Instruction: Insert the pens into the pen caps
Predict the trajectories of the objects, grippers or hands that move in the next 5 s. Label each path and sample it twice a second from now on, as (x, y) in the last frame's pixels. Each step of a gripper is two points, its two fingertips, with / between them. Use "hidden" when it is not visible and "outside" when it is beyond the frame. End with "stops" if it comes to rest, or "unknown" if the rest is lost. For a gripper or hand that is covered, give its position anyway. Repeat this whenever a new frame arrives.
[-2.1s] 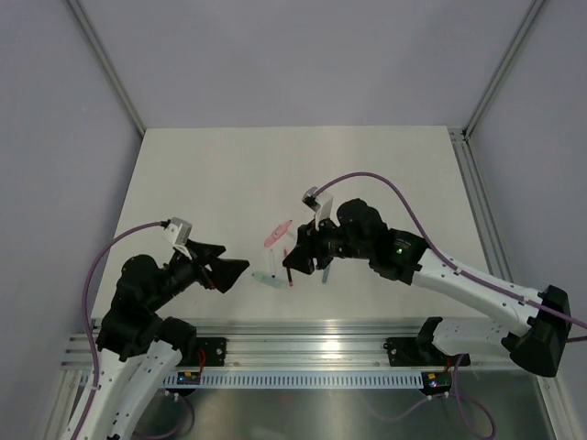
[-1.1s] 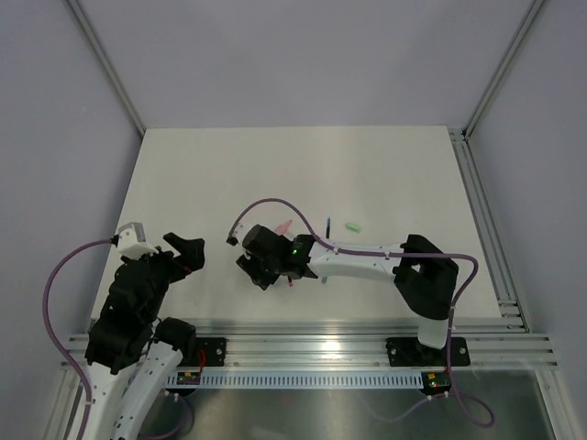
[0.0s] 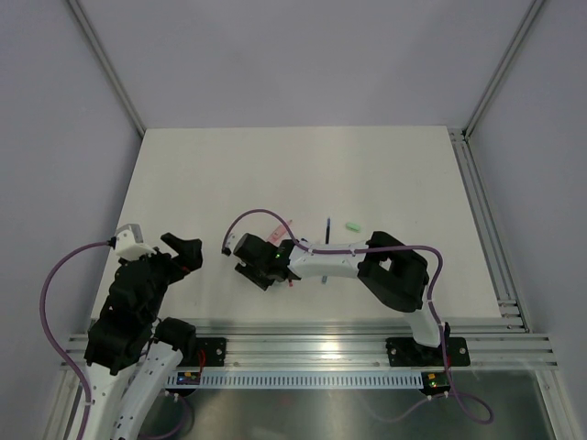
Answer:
green highlighter: hidden hidden (267, 231) (268, 233) (272, 236) (275, 242) (278, 248) (277, 254) (276, 257) (275, 259) (257, 253)
robot's left gripper: (170, 253)/(198, 239) (188, 248)/(216, 243) (242, 256)/(258, 254) (271, 256)/(279, 257) (275, 248)/(278, 248) (278, 248)/(279, 248) (285, 259)/(285, 259) (283, 269)/(283, 269) (285, 271)/(285, 274) (286, 273)/(286, 275) (271, 266)/(272, 267)
robot's right gripper: (259, 281)/(264, 274) (254, 259)/(258, 255) (263, 225)/(269, 224) (264, 226)/(270, 225) (268, 231)/(274, 230) (270, 230)/(276, 229) (270, 243)/(284, 238) (266, 249)/(271, 247) (265, 252)/(268, 250) (265, 253)/(269, 251) (314, 241)/(322, 240)

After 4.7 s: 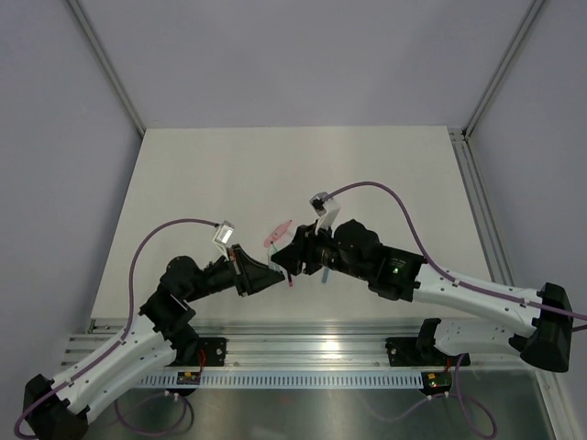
green highlighter: (274, 259) (241, 248) (229, 257) (227, 260) (225, 261) (226, 260) (233, 258) (262, 253) (289, 247) (300, 243) (301, 246)
green highlighter cap: hidden (353, 226) hidden hidden (353, 226) (355, 224) hidden (331, 219) (324, 215) (309, 208) (299, 214)
robot's left gripper: (283, 273)/(284, 274) (252, 260)/(254, 262) (240, 268)/(242, 270) (235, 270)/(237, 273) (236, 270)/(238, 272) (237, 269)/(239, 271) (239, 269)/(241, 271) (271, 267)/(273, 269) (310, 254)/(310, 256) (314, 256)/(314, 258) (310, 260)/(309, 262)
robot's right gripper: (273, 256)/(284, 251) (345, 235)/(353, 234) (359, 232)/(369, 227) (350, 238)/(363, 226) (350, 231)/(360, 222) (350, 227)/(357, 222) (352, 223)/(356, 221) (337, 215)/(341, 215) (330, 200)/(331, 200) (308, 203)/(307, 202) (296, 214)/(295, 212)

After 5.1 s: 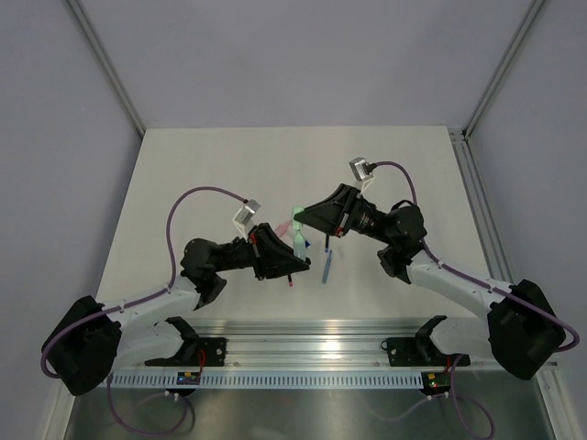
green highlighter: (300, 247) (300, 248) (300, 250) (303, 254) (310, 259) (315, 259) (316, 258) (316, 242) (355, 208) (366, 204) (369, 208)
green highlighter cap: (297, 217) (300, 220) (299, 230) (304, 239) (312, 245) (318, 244) (317, 243) (317, 225) (356, 196) (368, 193) (370, 197)
robot's left gripper: (310, 261)/(309, 263) (310, 261)/(309, 263) (309, 262)/(309, 264) (310, 270)/(309, 272) (315, 275)/(314, 277) (321, 274)/(321, 276) (323, 274)/(323, 276) (317, 261)/(317, 273) (282, 261)/(294, 278) (263, 256)/(285, 268) (257, 255)/(280, 264)
robot's right gripper: (295, 215)/(295, 214) (298, 218)/(297, 216) (296, 227)/(295, 225) (301, 237)/(300, 235) (308, 244)/(308, 242) (315, 245)/(315, 243) (314, 245)/(314, 244) (309, 232)/(311, 231) (356, 180)/(359, 181) (373, 187)/(377, 188) (370, 196)/(378, 197)

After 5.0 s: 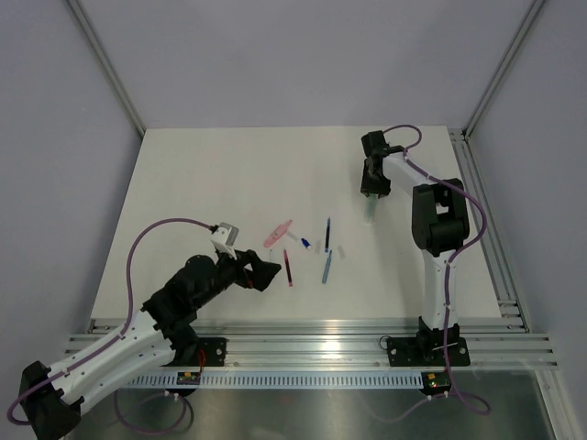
red pen: (288, 268) (288, 268) (288, 268) (288, 268) (289, 267) (293, 266) (298, 262) (295, 249) (292, 250) (285, 248) (277, 246)
robot's left gripper: (256, 255)/(279, 264) (259, 250)/(277, 253) (262, 253)/(276, 254) (250, 258)/(264, 259) (246, 259)/(261, 260) (246, 263)/(262, 264) (267, 265)/(278, 268) (292, 267)/(299, 270) (296, 266)/(302, 268) (295, 263)/(295, 263) (281, 259)/(281, 259)
robot's right gripper: (368, 196)/(378, 197) (364, 188)/(374, 190) (340, 226)/(340, 226) (293, 247)/(299, 245) (285, 260)/(291, 257) (289, 258)/(289, 258) (296, 247)/(296, 247) (297, 238)/(297, 238) (295, 241)/(295, 241) (295, 245)/(303, 245) (336, 247)/(336, 247)

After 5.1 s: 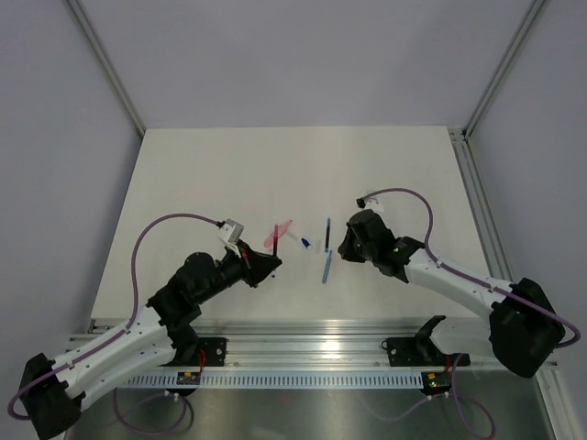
red pen: (275, 246) (277, 248) (278, 249) (279, 250) (279, 250) (281, 250) (288, 245) (299, 239) stops
clear pen cap: (341, 251) hidden hidden hidden hidden hidden hidden (320, 217) (307, 207) stops
robot's left gripper: (280, 259)/(280, 259) (280, 260)/(281, 260) (281, 261)/(281, 261) (282, 262)/(282, 262) (282, 262)/(283, 262) (283, 262)/(283, 262) (294, 263)/(294, 263) (304, 253)/(304, 253) stops
robot's right gripper: (340, 249)/(340, 249) (338, 247)/(344, 247) (343, 248)/(345, 248) (338, 248)/(341, 248) (334, 245)/(336, 245) (343, 251)/(345, 251) (342, 219)/(343, 219) (323, 209)/(324, 209) (311, 197)/(312, 197) (308, 199)/(310, 199) (305, 199)/(306, 199)

